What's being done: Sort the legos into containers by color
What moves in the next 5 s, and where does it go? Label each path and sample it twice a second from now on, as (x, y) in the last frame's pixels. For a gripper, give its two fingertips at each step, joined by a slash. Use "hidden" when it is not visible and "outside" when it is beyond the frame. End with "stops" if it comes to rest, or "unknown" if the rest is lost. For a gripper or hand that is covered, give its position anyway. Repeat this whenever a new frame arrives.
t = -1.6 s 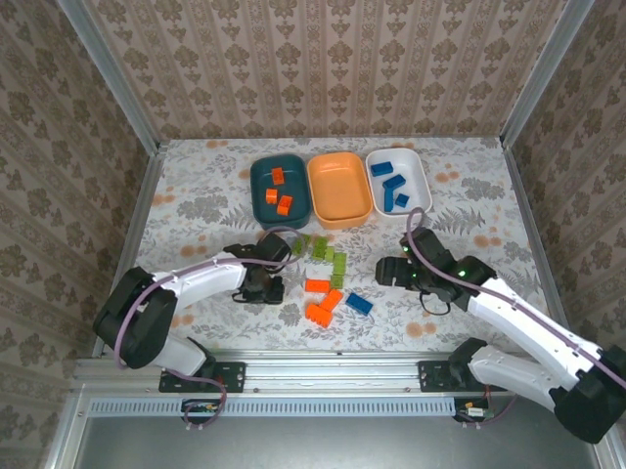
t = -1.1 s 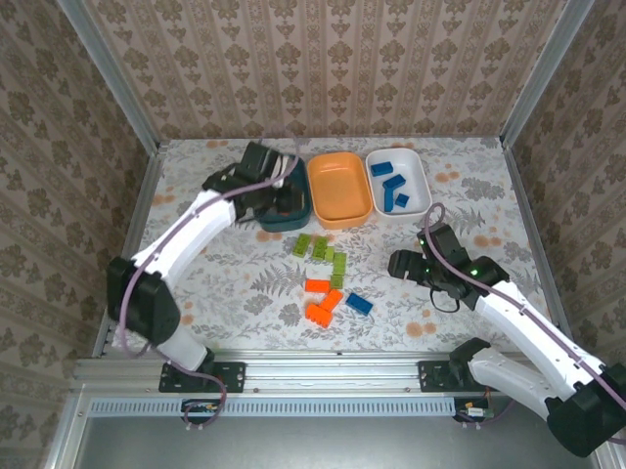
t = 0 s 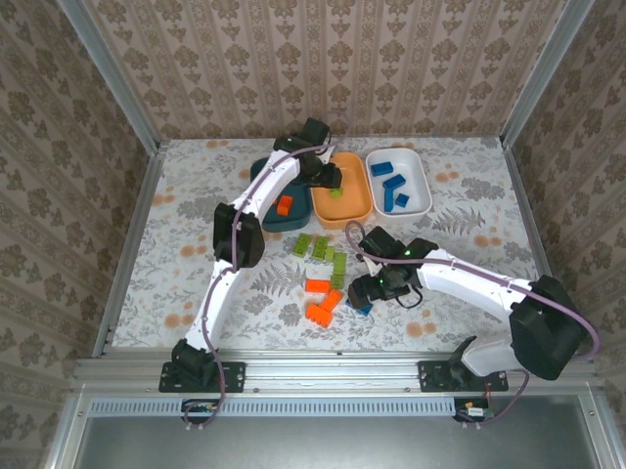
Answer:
blue lego: (359, 304) (360, 306) (360, 307) hidden hidden hidden hidden (404, 193) hidden (406, 193) (406, 193)
robot's left gripper: (326, 185)/(336, 185) (317, 174)/(331, 174) (273, 197)/(290, 198) (236, 240)/(255, 238) (242, 257)/(262, 253) (252, 263)/(272, 258) (253, 267)/(275, 261) (257, 268)/(281, 263) (271, 278)/(298, 281) (301, 298)/(330, 309) (306, 302)/(335, 317)
robot's right gripper: (357, 300)/(383, 292) (351, 311)/(375, 299) (352, 311)/(369, 301) (357, 308)/(367, 303) (368, 268)/(379, 266) (392, 184)/(403, 185) (395, 182)/(406, 184) (393, 188)/(414, 192) (374, 230)/(400, 230) (383, 272)/(408, 274) (384, 280)/(409, 283)

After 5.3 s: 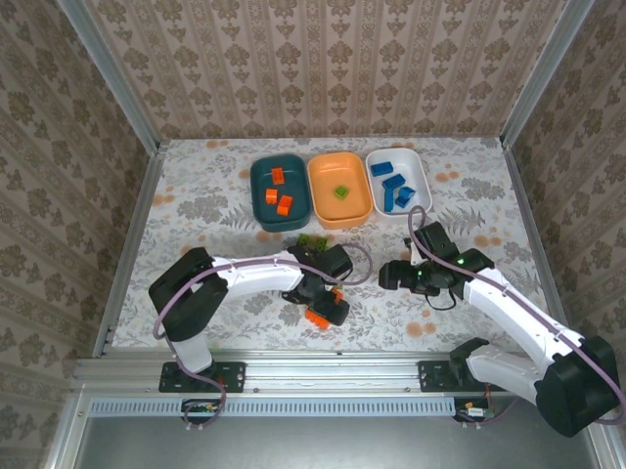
large orange lego: (317, 317) (317, 318) (317, 318) (316, 319) hidden (269, 196) (275, 193) (278, 196) (275, 199) (272, 200) (269, 201)
robot's left gripper: (306, 302)/(336, 318) (309, 309)/(338, 327) (308, 310)/(334, 327) (307, 313)/(324, 325) (263, 227)/(285, 229) (259, 190)/(278, 190) (269, 184)/(287, 184) (264, 188)/(290, 189) (241, 198)/(274, 199) (224, 236)/(260, 236) (223, 243)/(259, 243)
robot's right gripper: (383, 280)/(409, 284) (383, 284)/(410, 288) (383, 284)/(409, 289) (384, 283)/(410, 288) (381, 284)/(408, 289) (385, 293)/(412, 298) (379, 300)/(407, 304) (368, 300)/(395, 302) (317, 299)/(345, 293) (316, 310)/(346, 298) (323, 303)/(354, 293)

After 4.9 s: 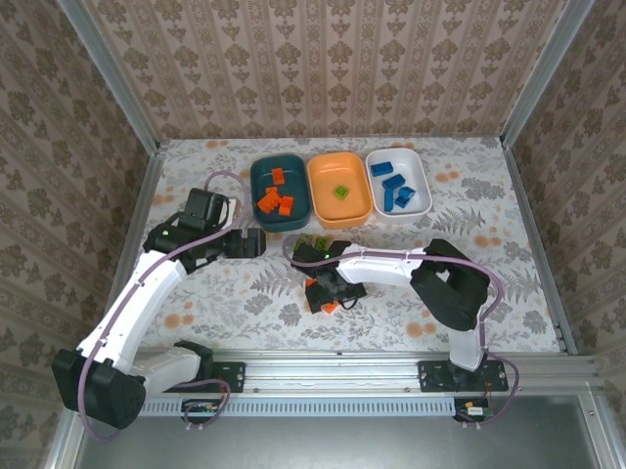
long orange lego: (332, 303) (347, 300) (361, 298) (372, 297) hidden hidden hidden (278, 211) stops
robot's left gripper: (224, 242)/(259, 242) (223, 244)/(259, 244) (223, 245)/(258, 244) (223, 246)/(258, 246) (223, 247)/(258, 247) (222, 246)/(257, 246) (218, 261)/(253, 260) (217, 262)/(252, 259) (229, 260)/(263, 258) (234, 254)/(266, 250) (237, 223)/(262, 215)
robot's right gripper: (322, 304)/(353, 294) (344, 302)/(373, 295) (354, 299)/(383, 296) (365, 298)/(387, 297) (369, 293)/(380, 293) (325, 234)/(335, 233) (280, 200)/(289, 199) (275, 204)/(291, 202) (324, 236)/(348, 231) (327, 270)/(351, 267) (318, 261)/(341, 258)

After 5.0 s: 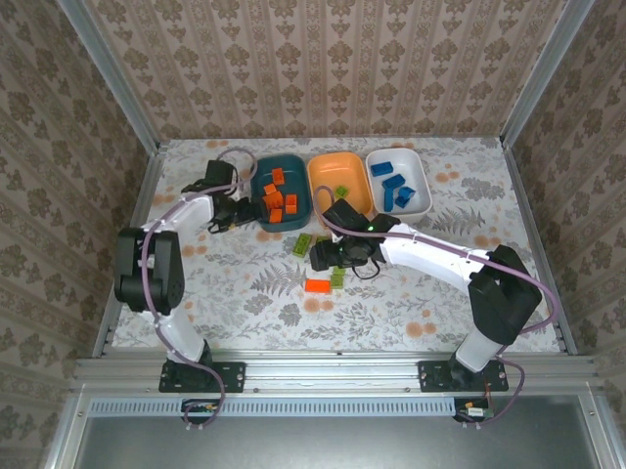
large orange lego: (271, 201) (269, 202) (270, 203) (270, 206) (267, 215) (269, 220) stops
long orange lego: (276, 212) (274, 214) (271, 218) (267, 223) (266, 229) (270, 231) (270, 231) (270, 231) hidden (270, 231) (270, 231)
small green lego: (336, 281) (336, 281) (336, 281) (336, 281) (336, 281) (339, 278) (351, 264) (355, 230) (343, 201) (335, 206) (335, 206)
teal container: (281, 192) (280, 194) (281, 193) (280, 195) (276, 204) stops
robot's left gripper: (237, 223)/(262, 215) (255, 221)/(263, 218) (255, 224)/(258, 224) (248, 218)/(251, 218) (245, 228)/(249, 227) (245, 231)/(254, 228) (238, 221)/(256, 216) (243, 231)/(269, 226) (273, 273)/(305, 279) (295, 276)/(326, 286) (303, 278)/(331, 289)
robot's right gripper: (318, 261)/(341, 258) (322, 264)/(345, 261) (325, 269)/(348, 266) (323, 270)/(347, 268) (326, 271)/(349, 269) (332, 278)/(351, 276) (345, 280)/(356, 279) (351, 207)/(363, 208) (337, 195)/(349, 196) (337, 194)/(358, 195) (362, 228)/(384, 231)

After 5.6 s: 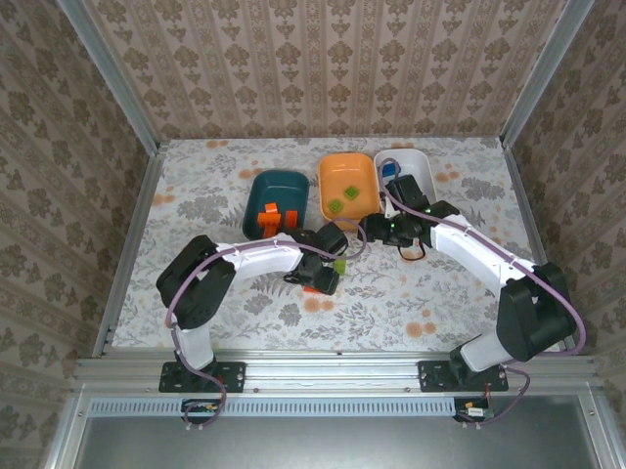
long orange lego: (317, 285) (292, 244) (277, 197) stops
robot's left gripper: (308, 280)/(327, 288) (286, 242)/(307, 247) (266, 192)/(286, 194) (268, 194)/(290, 196) (257, 194)/(288, 197) (229, 230)/(264, 231) (223, 236)/(258, 236) (225, 236)/(260, 235) (230, 248)/(264, 246) (246, 256)/(278, 256) (262, 266)/(294, 270)
robot's right gripper: (362, 234)/(384, 237) (361, 232)/(382, 235) (340, 268)/(362, 267) (337, 280)/(360, 278) (333, 276)/(357, 274) (326, 272)/(348, 269) (334, 270)/(350, 267) (349, 271)/(362, 269) (370, 252)/(382, 253) (358, 202)/(370, 203) (342, 181)/(352, 182)

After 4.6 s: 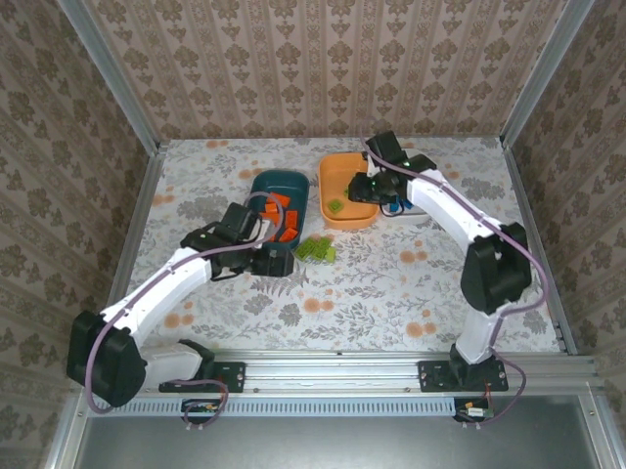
robot's left gripper: (255, 263)/(287, 265) (262, 267)/(294, 270) (260, 264)/(291, 267) (249, 259)/(280, 257) (246, 253)/(275, 247) (242, 256)/(271, 248) (240, 258)/(269, 249) (241, 258)/(269, 250) (244, 260)/(271, 252) (245, 264)/(272, 256) (245, 265)/(272, 257)
robot's right gripper: (354, 195)/(365, 196) (339, 180)/(350, 181) (335, 182)/(352, 183) (340, 189)/(363, 188) (328, 262)/(353, 253) (321, 258)/(343, 252) (335, 254)/(345, 252) (350, 242)/(359, 241) (349, 169)/(359, 169) (338, 169)/(346, 170) (341, 182)/(354, 183)

